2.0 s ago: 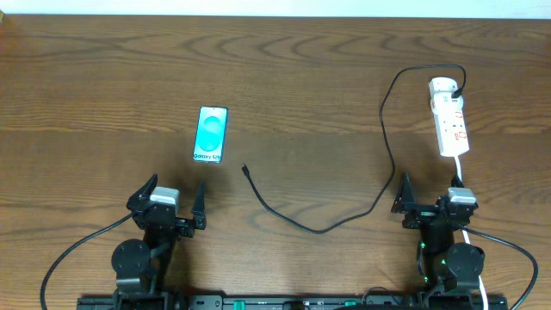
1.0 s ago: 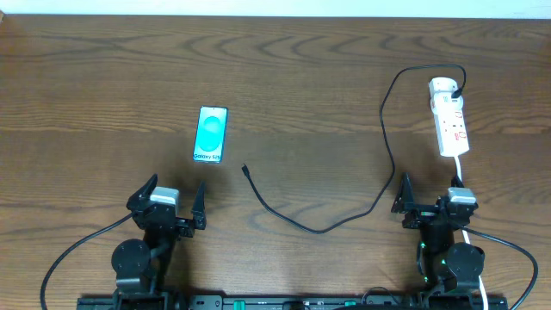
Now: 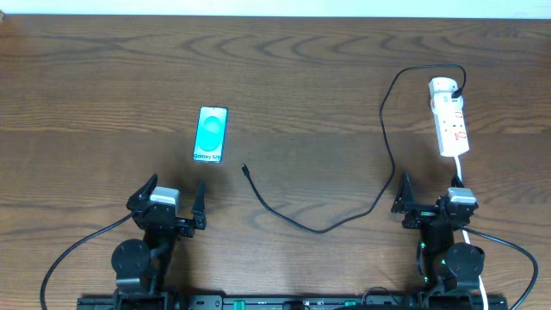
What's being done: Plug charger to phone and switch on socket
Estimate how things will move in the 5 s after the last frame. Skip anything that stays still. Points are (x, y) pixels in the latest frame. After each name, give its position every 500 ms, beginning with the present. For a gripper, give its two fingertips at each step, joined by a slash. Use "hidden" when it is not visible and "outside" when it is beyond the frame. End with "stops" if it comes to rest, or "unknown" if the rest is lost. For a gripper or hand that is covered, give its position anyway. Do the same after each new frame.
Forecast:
robot's left gripper: (159, 176)/(202, 184) (159, 176)/(202, 184) (159, 176)/(202, 184) (159, 176)/(202, 184) (158, 171)/(201, 179) (158, 115)/(201, 121) (158, 91)/(201, 93) (168, 95)/(192, 96) (156, 93)/(199, 90) (162, 92)/(202, 85) (174, 115)/(212, 110)

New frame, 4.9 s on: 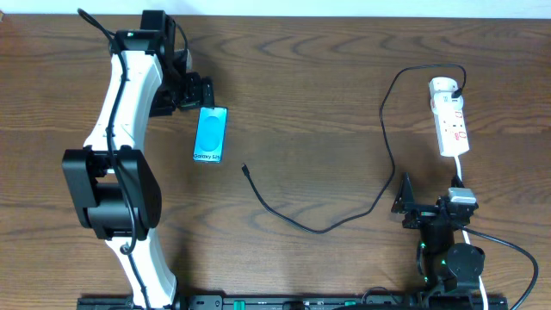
robot's left gripper: (174, 112)/(212, 106) (176, 119)/(214, 116) (190, 111)/(227, 114) (189, 114)/(226, 117) (192, 126)/(228, 129) (193, 128)/(228, 131) (194, 133)/(229, 135) (194, 133)/(229, 135) (189, 132)/(224, 135) (189, 131)/(224, 135) (197, 131)/(232, 137)

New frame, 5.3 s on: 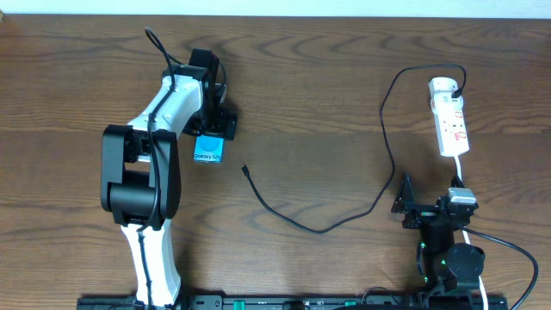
blue-screen Galaxy phone: (210, 134) (210, 134) (210, 134) (210, 134) (210, 134) (210, 134) (211, 128) (213, 112) (216, 95) (216, 69) (203, 59)
robot's left gripper: (194, 130)/(229, 137) (194, 130)/(229, 136) (194, 131)/(229, 137) (199, 132)/(224, 136) (199, 132)/(224, 136) (199, 132)/(224, 136) (199, 132)/(224, 136) (201, 131)/(225, 135) (199, 99)/(226, 101) (216, 74)/(237, 58) (199, 74)/(195, 40)

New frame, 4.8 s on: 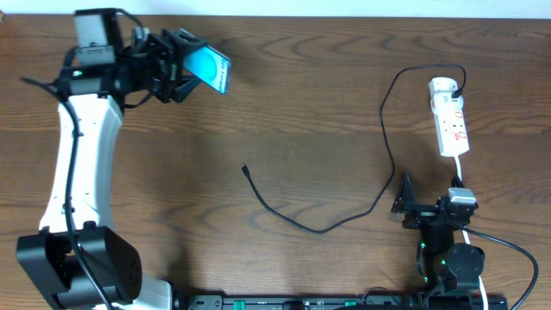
blue-screen Galaxy phone: (202, 62) (204, 55) (206, 52) (198, 56) (174, 79) (159, 92) (146, 102) (146, 102) (147, 102) (153, 102) (160, 98)
robot's left gripper: (199, 75)/(203, 44) (208, 72)/(200, 35) (210, 70)/(202, 32) (199, 65)/(194, 30) (159, 100)/(167, 70) (132, 113)/(145, 85) (131, 113)/(144, 85) (131, 113)/(144, 86) (131, 113)/(144, 85) (138, 112)/(152, 85) (146, 109)/(159, 81)
robot's right gripper: (406, 173)/(452, 177) (406, 173)/(452, 177) (406, 173)/(452, 177) (406, 173)/(452, 177) (406, 173)/(452, 177) (406, 173)/(452, 177) (400, 171)/(446, 171) (370, 98)/(413, 93) (351, 90)/(389, 87) (338, 67)/(373, 67) (291, 66)/(302, 65)

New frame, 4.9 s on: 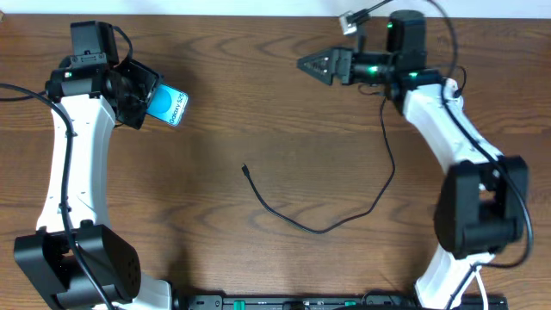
blue-screen Galaxy phone: (159, 99) (161, 96) (169, 92) (177, 89) (181, 98) (185, 107) (188, 114) (192, 118) stops
robot's left gripper: (144, 109)/(157, 82) (152, 107)/(162, 78) (161, 102)/(170, 73) (175, 103)/(179, 72) (182, 117)/(186, 87) (182, 124)/(189, 94) (184, 127)/(186, 97) (191, 134)/(191, 103) (192, 137)/(192, 107) stops
robot's right gripper: (299, 63)/(313, 63) (270, 74)/(279, 75) (253, 59)/(270, 74) (250, 50)/(263, 65) (235, 80)/(248, 90) (222, 92)/(235, 99) (216, 98)/(229, 103) (204, 106)/(217, 108) (204, 112)/(215, 113) (203, 118)/(215, 119) (203, 118)/(216, 119)

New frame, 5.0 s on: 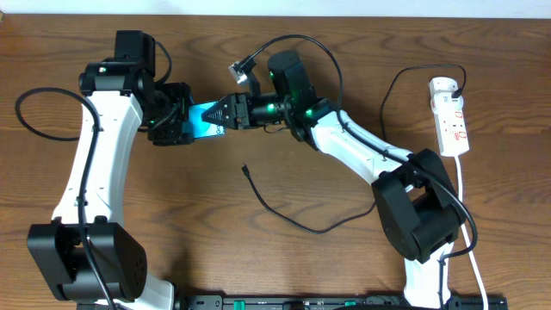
blue-screen Galaxy phone: (194, 121) (200, 123) (200, 123) (200, 123) (200, 124) (199, 127) (203, 136) (202, 136) (205, 132) (218, 117) (239, 79)
robot's left gripper: (192, 138)/(192, 108) (197, 139)/(199, 109) (197, 138)/(199, 108) (197, 138)/(199, 108) (197, 138)/(199, 108) (197, 138)/(199, 108) (197, 122)/(197, 120) (197, 120)/(197, 119) (192, 118)/(193, 108) (184, 109)/(190, 79) (178, 82)/(187, 46)
robot's right gripper: (203, 118)/(216, 119) (200, 121)/(211, 122) (200, 121)/(210, 122) (202, 121)/(209, 122) (203, 121)/(208, 121) (204, 121)/(207, 121) (206, 123)/(206, 123) (206, 123)/(206, 123) (208, 121)/(208, 121) (223, 107)/(223, 107) (260, 69)/(260, 69)

